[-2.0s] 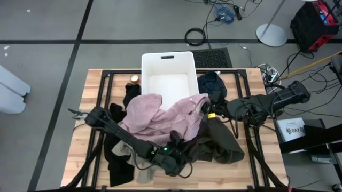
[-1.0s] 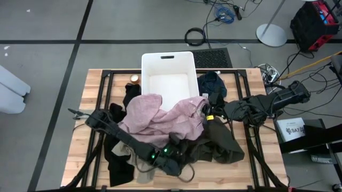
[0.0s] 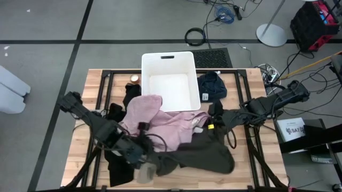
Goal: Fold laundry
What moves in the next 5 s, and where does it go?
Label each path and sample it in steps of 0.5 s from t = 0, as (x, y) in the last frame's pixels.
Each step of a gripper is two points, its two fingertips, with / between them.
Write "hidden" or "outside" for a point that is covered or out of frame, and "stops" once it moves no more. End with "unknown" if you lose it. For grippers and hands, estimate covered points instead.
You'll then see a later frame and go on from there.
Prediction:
pink shirt: (159, 125) (159, 127) (159, 128) (159, 128) (158, 128) (158, 128) (160, 126) (165, 117) (170, 110) (162, 108) (165, 125)
robot's left gripper: (153, 146)/(153, 147) (151, 145)/(151, 146) (154, 144)/(153, 144) (154, 165)/(151, 169) (153, 151)/(150, 156) (154, 146)/(151, 150) (150, 145)/(150, 145) (136, 122)/(136, 122) (127, 78)/(127, 78) (71, 71)/(71, 71) (54, 125)/(54, 125)
robot's right gripper: (197, 122)/(197, 122) (195, 128)/(195, 128) (194, 131)/(194, 131) (194, 131)/(194, 131) (194, 131)/(194, 131) (194, 131)/(194, 131) (192, 131)/(192, 131) (203, 113)/(203, 113) (213, 80)/(213, 80) (218, 67)/(218, 67) (246, 125)/(246, 125)

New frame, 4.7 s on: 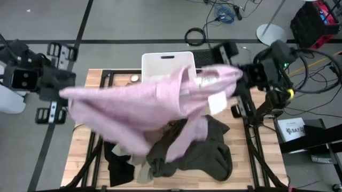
pink shirt: (159, 107) (169, 137) (171, 146) (166, 141) stops
robot's left gripper: (62, 96)/(62, 96) (56, 153)/(56, 153) (84, 175)/(84, 175) (147, 151)/(147, 151) (147, 154)/(147, 154) (151, 155)/(150, 155) (158, 132)/(157, 136) (167, 126)/(166, 132) (168, 126)/(167, 132) (167, 131)/(166, 135) (167, 131)/(167, 131)
robot's right gripper: (219, 91)/(219, 91) (263, 147)/(263, 147) (230, 162)/(230, 162) (184, 147)/(184, 147) (189, 143)/(189, 143) (178, 142)/(178, 142) (176, 138)/(176, 138) (171, 140)/(171, 140) (165, 138)/(165, 138) (164, 138)/(164, 138) (170, 141)/(169, 137)

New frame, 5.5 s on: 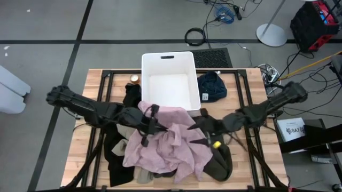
pink shirt: (168, 142) (155, 112) (143, 82) (145, 64) (161, 72) (164, 87) (162, 90) (161, 94) stops
robot's left gripper: (168, 130)/(168, 130) (159, 98)/(159, 98) (115, 31)/(116, 31) outside (176, 3)/(176, 3) (172, 46)/(172, 46) (166, 63)/(166, 65) (161, 60)/(162, 65) (143, 75)/(145, 80) (139, 104)/(140, 109) (141, 112)/(143, 117)
robot's right gripper: (190, 143)/(188, 131) (195, 143)/(193, 131) (195, 143)/(193, 131) (194, 140)/(193, 128) (196, 139)/(195, 128) (196, 140)/(196, 129) (195, 139)/(195, 128) (195, 139)/(195, 128) (196, 141)/(196, 130) stops

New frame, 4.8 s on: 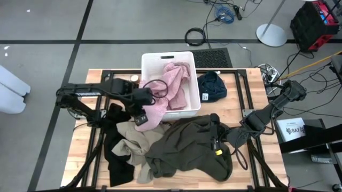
pink shirt: (161, 94) (160, 95) (160, 95) (161, 93) (165, 90) (167, 88) (168, 89) stops
robot's left gripper: (141, 111)/(143, 116) (144, 112)/(146, 116) (140, 114)/(140, 115) (146, 107)/(146, 108) (158, 74)/(158, 74) (173, 67)/(173, 67) (171, 77)/(171, 77) (166, 72)/(168, 76) (159, 71)/(161, 77) (158, 110)/(159, 117) (162, 133)/(161, 140)
robot's right gripper: (198, 143)/(197, 133) (197, 142)/(197, 131) (197, 142)/(197, 131) (197, 142)/(197, 131) (195, 138)/(196, 127) (195, 138)/(196, 127) (197, 137)/(197, 126) (197, 137)/(197, 126) (196, 132)/(197, 121) (196, 134)/(197, 124) (197, 127)/(200, 117)

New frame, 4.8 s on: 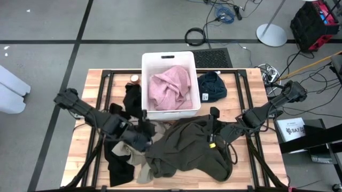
navy blue garment: (212, 87) (212, 87) (212, 87) (212, 87) (212, 87) (212, 87) (217, 86) (223, 85) (222, 97) (208, 118) (194, 139)
robot's left gripper: (157, 126)/(157, 133) (168, 135)/(167, 141) (176, 133)/(173, 140) (176, 132)/(174, 138) (174, 136)/(171, 142) (173, 136)/(171, 142) (173, 136)/(171, 142) (174, 136)/(172, 142) (179, 134)/(176, 140) (176, 146)/(172, 153) (155, 173)/(149, 180)
robot's right gripper: (196, 134)/(197, 124) (199, 99)/(206, 92) (214, 70)/(222, 66) (213, 74)/(220, 71) (212, 79)/(219, 76) (218, 81)/(219, 81) (221, 72)/(222, 72) (228, 72)/(228, 72) (223, 87)/(223, 87) (213, 105)/(213, 105) (197, 134)/(197, 134)

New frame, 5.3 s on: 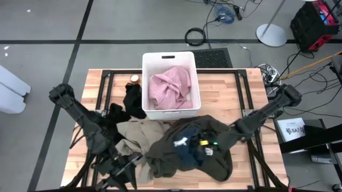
robot's left gripper: (135, 191)/outside (168, 165)/(167, 172) (175, 149)/(177, 156) (176, 149)/(178, 155) (176, 144)/(178, 149) (170, 150)/(170, 150) (161, 151)/(161, 151) (170, 164)/(169, 166) (177, 160)/(175, 171) (180, 153)/(178, 165) (179, 150)/(178, 160)
robot's right gripper: (183, 139)/(183, 139) (178, 128)/(178, 128) (178, 128)/(178, 128) (177, 127)/(177, 127) (177, 127)/(177, 127) (179, 136)/(179, 136) (191, 142)/(192, 139) (194, 140)/(196, 134) stops

